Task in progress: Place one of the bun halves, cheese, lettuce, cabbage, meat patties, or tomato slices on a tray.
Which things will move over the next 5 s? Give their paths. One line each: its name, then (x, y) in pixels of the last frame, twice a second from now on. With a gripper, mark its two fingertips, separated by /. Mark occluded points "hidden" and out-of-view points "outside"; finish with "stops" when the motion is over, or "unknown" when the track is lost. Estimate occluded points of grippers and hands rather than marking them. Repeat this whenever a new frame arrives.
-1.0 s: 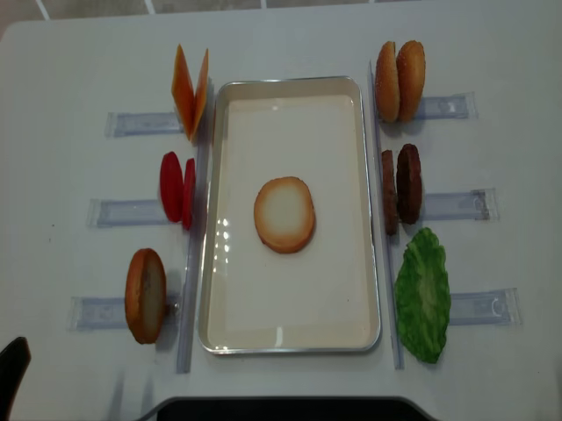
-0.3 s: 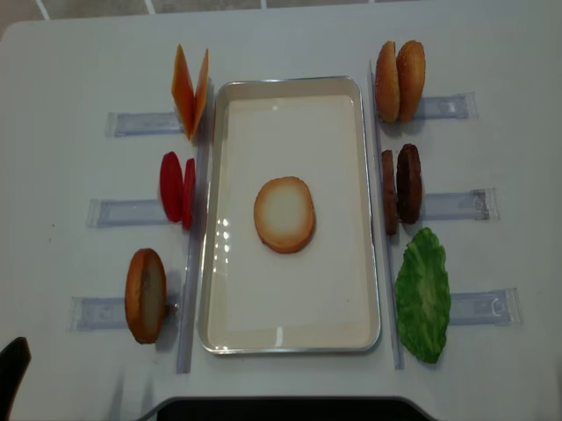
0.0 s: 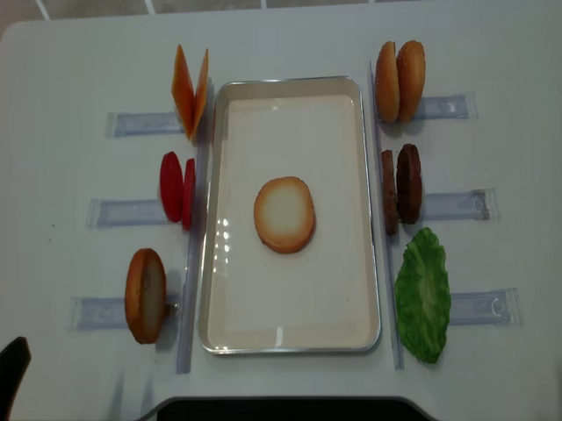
green lettuce leaf: (426, 290) (426, 290) (426, 290) (426, 290) (422, 276) (413, 239) (350, 202) (277, 198) (254, 203) (252, 202) (266, 218)
right gripper: outside outside (536, 248)/(560, 248) (468, 258)/(507, 255) (424, 249)/(463, 246) (418, 214)/(435, 214) (358, 175)/(367, 175) (285, 173)/(293, 172) (260, 182)/(268, 180) (257, 180)/(268, 178) (292, 143)/(332, 125)

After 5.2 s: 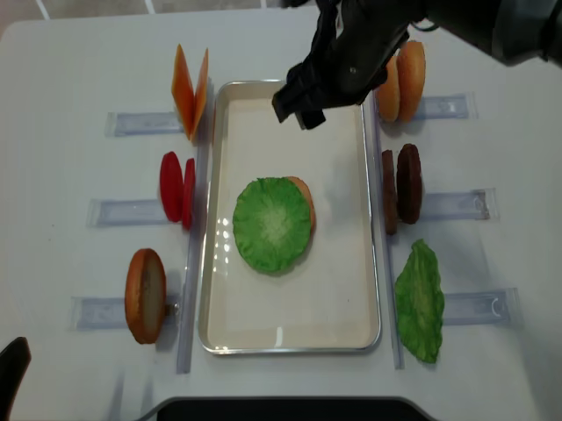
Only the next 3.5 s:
right gripper: (306, 128)/(358, 104) (464, 49)/(515, 46) outside outside outside outside outside outside

